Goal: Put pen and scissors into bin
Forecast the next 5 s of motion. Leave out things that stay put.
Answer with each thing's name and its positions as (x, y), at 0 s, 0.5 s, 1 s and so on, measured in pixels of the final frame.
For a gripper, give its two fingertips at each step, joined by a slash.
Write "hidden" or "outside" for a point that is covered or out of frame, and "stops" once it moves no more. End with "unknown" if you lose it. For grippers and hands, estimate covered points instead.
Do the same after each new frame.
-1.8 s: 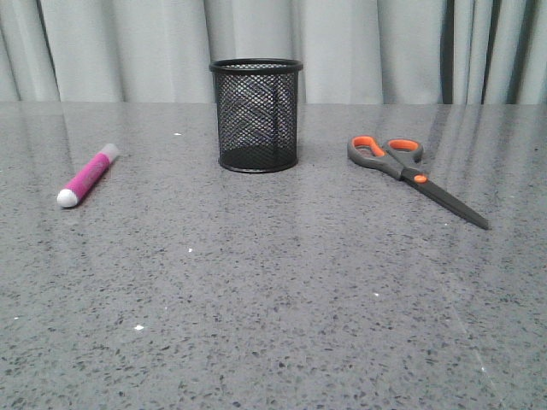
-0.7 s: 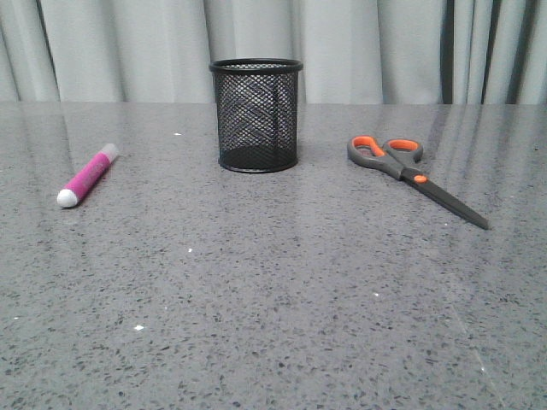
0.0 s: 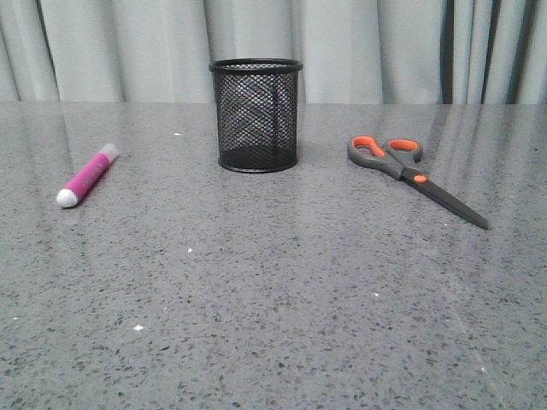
robot's left gripper: outside outside outside outside outside outside outside (48, 154)/(81, 149) (75, 182)/(107, 182) (100, 180)/(132, 177) (104, 198)/(133, 195)

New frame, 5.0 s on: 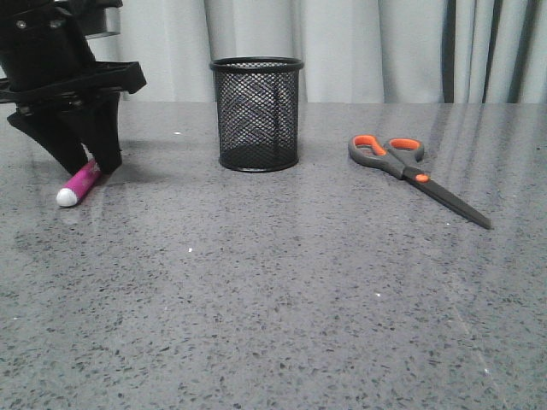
pink pen: (88, 175) (82, 93) (77, 27) hidden (265, 20) (270, 58) (260, 84) (255, 99) stops
robot's left gripper: (104, 198)/(133, 195) (105, 192)/(114, 192) (129, 18)/(137, 16) outside (292, 27)/(301, 26) (295, 70)/(303, 70) (288, 71)/(312, 71) outside outside outside outside
robot's right gripper: outside outside outside outside outside outside outside outside outside outside (462, 44)/(514, 58)

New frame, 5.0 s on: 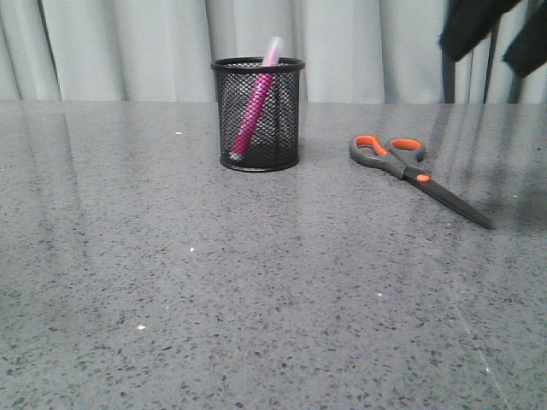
grey and orange scissors: (410, 173) (410, 173) (410, 173) (410, 173) (410, 173) (408, 147) (408, 84) (391, 0) (315, 0) (278, 0) (273, 16)
robot's right gripper: (462, 44)/(514, 58) (411, 95)/(457, 92) (393, 147)/(437, 140) (383, 164)/(425, 157) (379, 174)/(420, 166) (388, 173)/(410, 169) (395, 128)/(415, 125) outside outside outside outside

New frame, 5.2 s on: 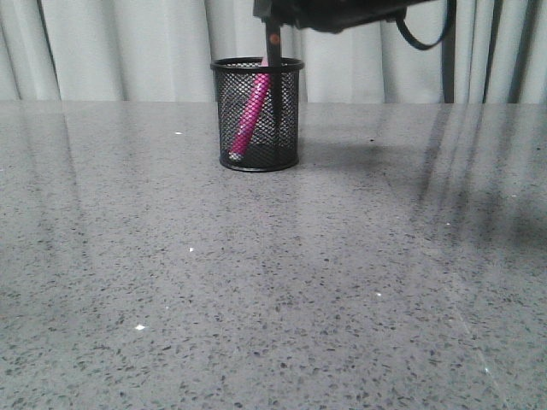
pink pen: (255, 99) (255, 99) (254, 99) (250, 99) (245, 98) stops
grey and orange scissors: (273, 27) (271, 40) (267, 51) (253, 57) (239, 63) (231, 67) stops
robot's right gripper: (264, 5)/(284, 8) (262, 22)/(282, 23) (257, 32)/(282, 32) (250, 16)/(288, 17) outside outside stops

